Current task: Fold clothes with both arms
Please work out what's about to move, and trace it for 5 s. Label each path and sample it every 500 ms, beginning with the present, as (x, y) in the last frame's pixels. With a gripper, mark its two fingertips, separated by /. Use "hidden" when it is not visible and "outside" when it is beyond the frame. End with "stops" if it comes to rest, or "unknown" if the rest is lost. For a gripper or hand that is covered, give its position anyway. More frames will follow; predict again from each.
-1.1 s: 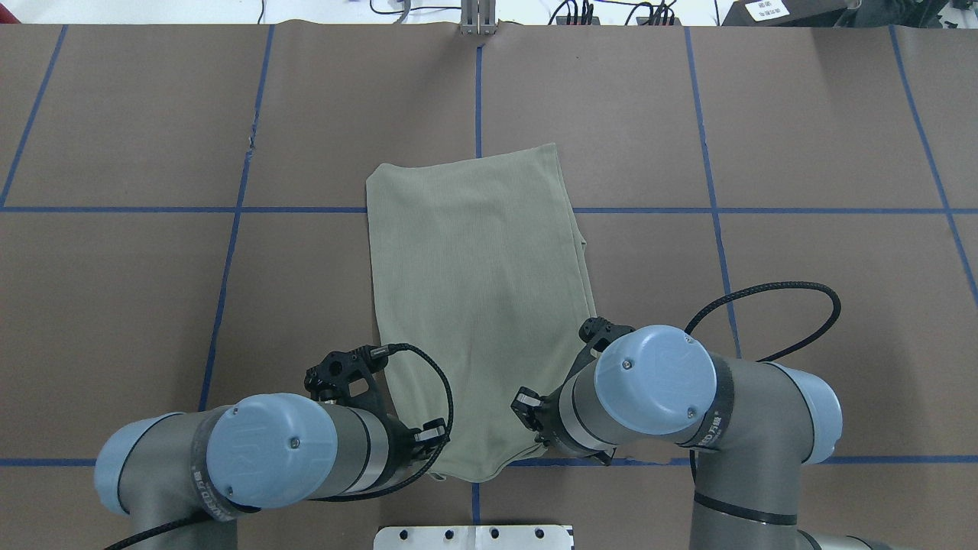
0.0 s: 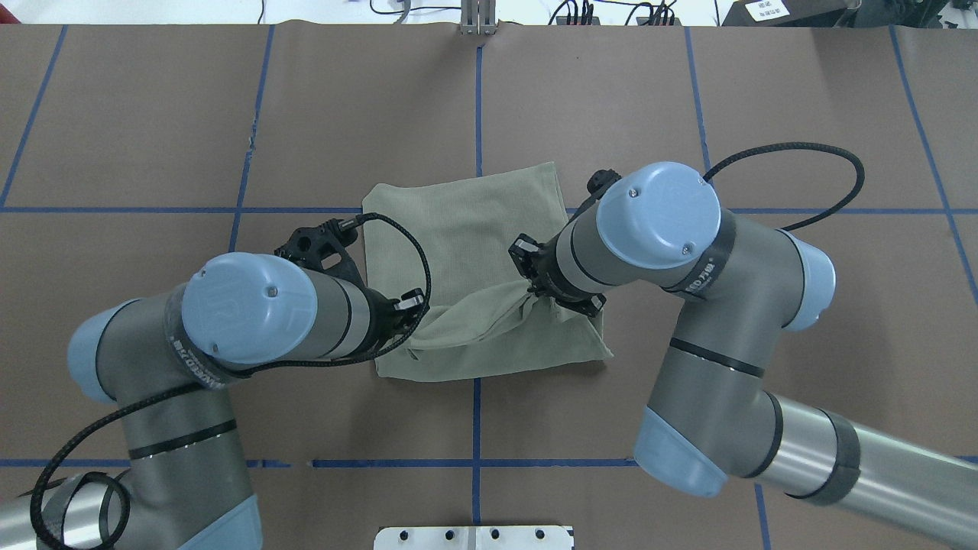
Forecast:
olive green garment: (481, 278) (479, 269) (477, 261) (475, 252) stops
robot's left gripper: (400, 325)/(404, 323) (390, 258)/(394, 256) (390, 197)/(394, 195) (330, 140)/(368, 121) (294, 129)/(347, 109) (193, 100)/(252, 93) outside/(57, 72) outside outside outside outside
robot's right gripper: (534, 286)/(535, 287) (512, 211)/(513, 212) (515, 187)/(517, 189) (520, 151)/(544, 174) (509, 137)/(553, 171) (523, 144)/(575, 164) (670, 102)/(728, 110) (844, 123)/(901, 119) (935, 156)/outside (976, 185)/outside outside

